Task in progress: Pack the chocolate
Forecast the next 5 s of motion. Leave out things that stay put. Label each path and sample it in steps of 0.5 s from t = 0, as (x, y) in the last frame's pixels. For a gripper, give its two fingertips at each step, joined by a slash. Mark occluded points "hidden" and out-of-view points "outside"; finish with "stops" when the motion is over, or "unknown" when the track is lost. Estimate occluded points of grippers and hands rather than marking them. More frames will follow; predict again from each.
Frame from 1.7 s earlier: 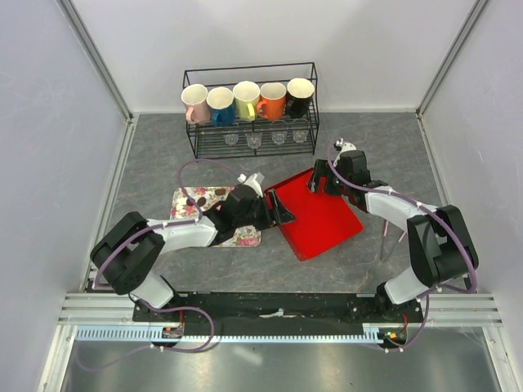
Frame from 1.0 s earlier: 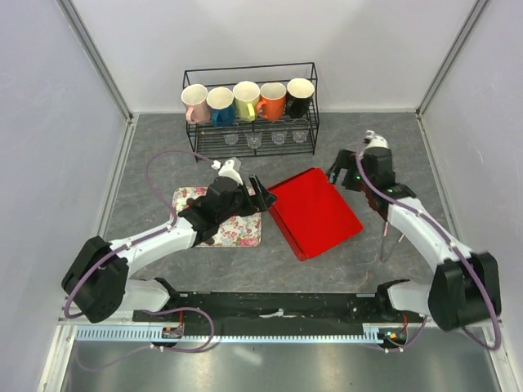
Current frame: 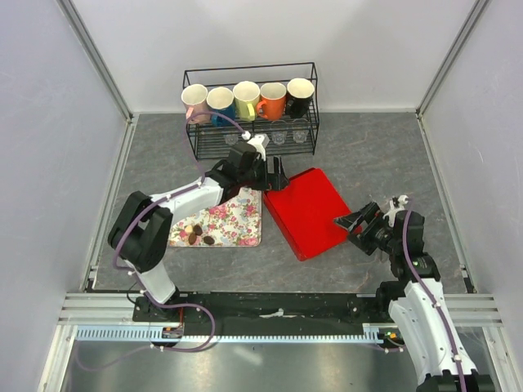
robot's left gripper: (267, 181)/(288, 183) (268, 187)/(289, 189) (267, 190)/(288, 191) (268, 188)/(289, 186) (267, 204)/(290, 199) (270, 200)/(292, 193) (272, 203)/(294, 195) (273, 206)/(289, 197) (274, 206)/(281, 200) (272, 208)/(276, 203) (270, 205)/(273, 201)
robot's right gripper: (334, 221)/(346, 236) (329, 222)/(339, 236) (326, 219)/(336, 231) (325, 218)/(336, 229) (325, 218)/(336, 229) (325, 218)/(336, 229) (325, 218)/(336, 229) (324, 219)/(336, 229) (324, 219)/(336, 229) (327, 214)/(343, 223) (333, 203)/(352, 211)

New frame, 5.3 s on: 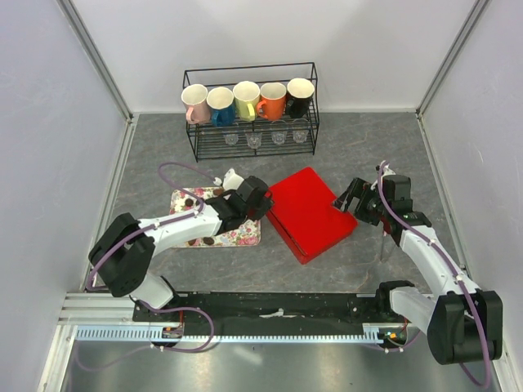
red square lid: (311, 211) (311, 211) (309, 212) (308, 214) (307, 215) (309, 216) (311, 216) (311, 216) (311, 216) (305, 216) (300, 216)
robot's left gripper: (268, 205)/(271, 202) (267, 206)/(270, 203) (265, 208)/(268, 205) (252, 217)/(263, 208) (255, 216)/(271, 203) (269, 217)/(287, 208) (268, 211)/(286, 204) (268, 217)/(287, 210) (266, 211)/(283, 205) (260, 205)/(276, 200) (258, 201)/(274, 197)
robot's right gripper: (333, 204)/(353, 212) (333, 202)/(353, 209) (327, 202)/(346, 208) (324, 203)/(343, 209) (317, 208)/(336, 211) (319, 210)/(339, 214) (327, 214)/(347, 218) (337, 217)/(356, 224) (337, 223)/(350, 229) (338, 228)/(345, 232) (334, 232)/(337, 235)

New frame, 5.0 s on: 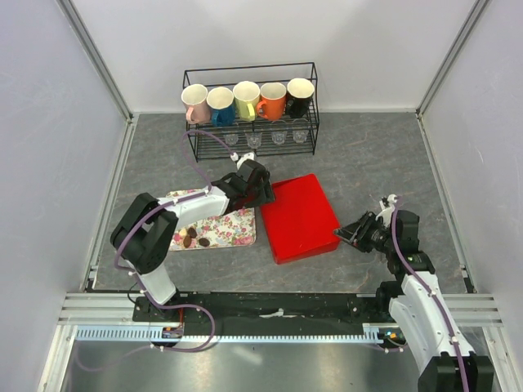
red square lid: (300, 216) (300, 211) (299, 204) (298, 191) (298, 185) (297, 182) (291, 196) (299, 211) (301, 216) (298, 215) (296, 214)
robot's left gripper: (258, 201)/(274, 197) (256, 188)/(272, 183) (246, 184)/(261, 178) (246, 215)/(258, 204) (265, 213)/(275, 200) (271, 200)/(274, 194) (265, 201)/(265, 201) (273, 210)/(273, 210) (274, 217)/(274, 217) (271, 214)/(271, 214) (269, 215)/(269, 215)
robot's right gripper: (334, 232)/(337, 235) (332, 226)/(334, 228) (333, 201)/(334, 203) (336, 187)/(336, 188) (338, 184)/(338, 185) (339, 189)/(338, 191) (334, 210)/(335, 212) (332, 226)/(337, 230) (329, 226)/(342, 231) (332, 206)/(348, 213) (319, 204)/(335, 209)

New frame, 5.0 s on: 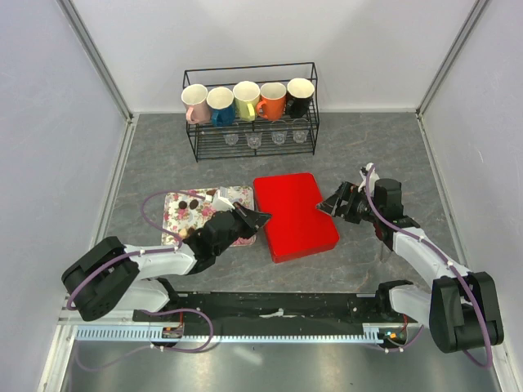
robot's right gripper: (318, 206)/(333, 210) (317, 207)/(333, 211) (317, 206)/(334, 210) (317, 206)/(334, 210) (317, 207)/(333, 211) (318, 207)/(334, 211) (319, 210)/(335, 214) (319, 214)/(335, 218) (320, 217)/(336, 221) stops

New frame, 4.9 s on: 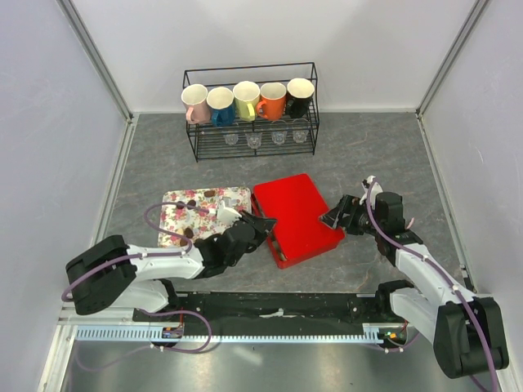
red square lid: (298, 216) (295, 222) (293, 226) (293, 226) (291, 226) (290, 225) (289, 225) (288, 225) (292, 229) (296, 233) (299, 235)
red box with paper cups: (295, 224) (292, 226) (289, 228) (289, 228) (289, 228) (289, 228) (289, 228) (288, 228) (292, 232) (296, 236) (298, 238)
robot's left gripper: (273, 220)/(274, 220) (261, 228)/(271, 218) (244, 232)/(259, 220) (234, 228)/(244, 221) (233, 238)/(241, 233) (246, 235)/(254, 231) (243, 230)/(251, 226) (254, 193)/(256, 192) (259, 186)/(259, 186) (256, 200)/(257, 200) (258, 176)/(259, 176)
robot's right gripper: (320, 218)/(336, 221) (314, 215)/(330, 218) (313, 210)/(330, 212) (329, 208)/(348, 211) (328, 220)/(344, 222) (320, 221)/(337, 221) (322, 218)/(340, 218) (328, 203)/(350, 203) (315, 202)/(334, 202) (306, 200)/(320, 199) (305, 193)/(307, 193)

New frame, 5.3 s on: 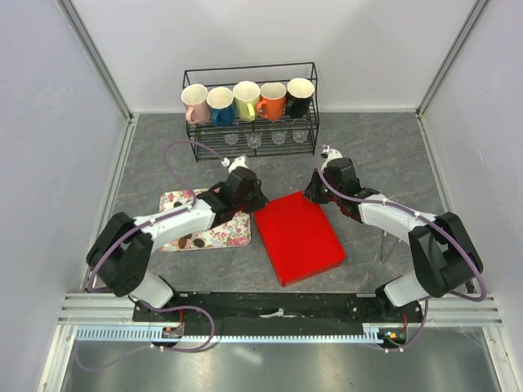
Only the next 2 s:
robot's left gripper: (265, 201)/(266, 201) (271, 202)/(272, 201) (233, 177)/(242, 174) (156, 189)/(179, 183) (124, 209)/(146, 204)
robot's right gripper: (304, 194)/(304, 194) (303, 193)/(304, 193) (331, 167)/(352, 169) (391, 169)/(423, 178) (415, 180)/(448, 193)

